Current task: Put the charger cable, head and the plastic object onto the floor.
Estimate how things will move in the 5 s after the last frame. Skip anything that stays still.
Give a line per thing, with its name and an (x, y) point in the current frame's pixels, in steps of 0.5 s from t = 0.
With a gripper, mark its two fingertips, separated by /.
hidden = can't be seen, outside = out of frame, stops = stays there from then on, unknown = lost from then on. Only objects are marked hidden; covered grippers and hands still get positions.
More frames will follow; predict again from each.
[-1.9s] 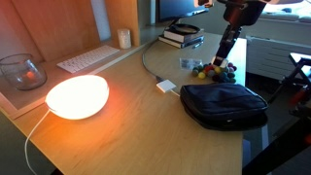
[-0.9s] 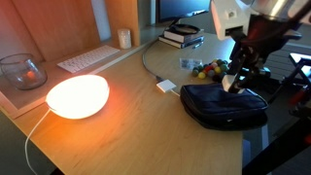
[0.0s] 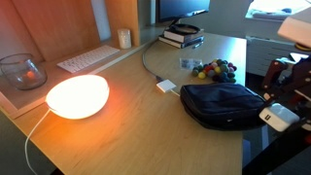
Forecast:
white charger head: (279, 117) (282, 112) (260, 146) hidden hidden hidden hidden hidden hidden hidden hidden
gripper: (287, 128)/(264, 109) (294, 120)/(268, 102) (303, 118)/(266, 94) (309, 113)/(261, 83) (261, 70)/(233, 48) (220, 33)/(214, 17) (195, 17)/(201, 6) (189, 22)/(196, 12) (188, 22)/(196, 11) (182, 17)/(192, 8) (168, 14)/(181, 8)

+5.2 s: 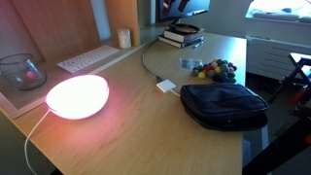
gripper: (165, 15)/(179, 11) (167, 22)/(181, 18) (169, 33)/(181, 29) (173, 41)/(181, 38) (173, 48)/(187, 40) (176, 52)/(190, 44) (179, 57)/(192, 48) (179, 61)/(190, 51) (168, 60)/(177, 51) (167, 60)/(176, 51) (173, 61)/(182, 52)

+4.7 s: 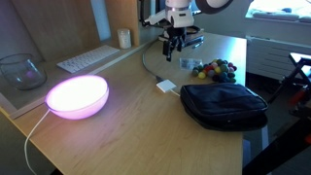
clear plastic tray: (191, 64) (191, 64) (191, 64) (191, 64) (191, 64) (191, 64) (194, 64) (196, 63) (197, 61) (199, 60) (200, 57)
gripper: (169, 61)/(178, 52) (175, 62)/(185, 52) (182, 62)/(191, 52) (182, 65)/(189, 53) (182, 65)/(190, 53) (184, 64)/(192, 53) (184, 64)/(190, 57) (187, 61)/(188, 61) (188, 60)/(188, 60) (193, 56)/(193, 56) (198, 53)/(198, 53)

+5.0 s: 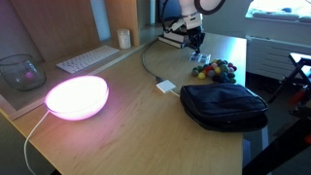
gripper: (198, 53)/(198, 53) (191, 51)/(191, 51) (178, 53)/(178, 53) (185, 53)/(185, 53) (193, 47)/(193, 47) (195, 47)/(195, 47) (196, 49)/(197, 49) (197, 54)/(197, 54) stops

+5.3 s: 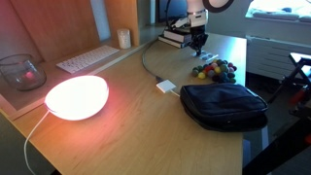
clear plastic tray: (206, 56) (208, 56) (210, 55) stops
gripper: (199, 55)/(199, 55) (204, 53)/(204, 53) (207, 52)/(207, 52) (195, 39)/(195, 39) (189, 31)/(190, 31) (190, 31)/(190, 31) (192, 37)/(193, 37) (198, 47)/(198, 47) (203, 52)/(203, 52) (205, 55)/(205, 55) (205, 56)/(205, 56)

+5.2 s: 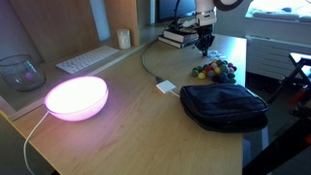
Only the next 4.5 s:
gripper: (205, 56)/(205, 56) (206, 56)/(206, 56) (206, 56)/(206, 56) (207, 56)/(207, 56) (207, 56)/(207, 56) (207, 56)/(207, 56) (207, 56)/(207, 56) (202, 55)/(202, 54) (203, 51)/(203, 51) (209, 50)/(209, 50)

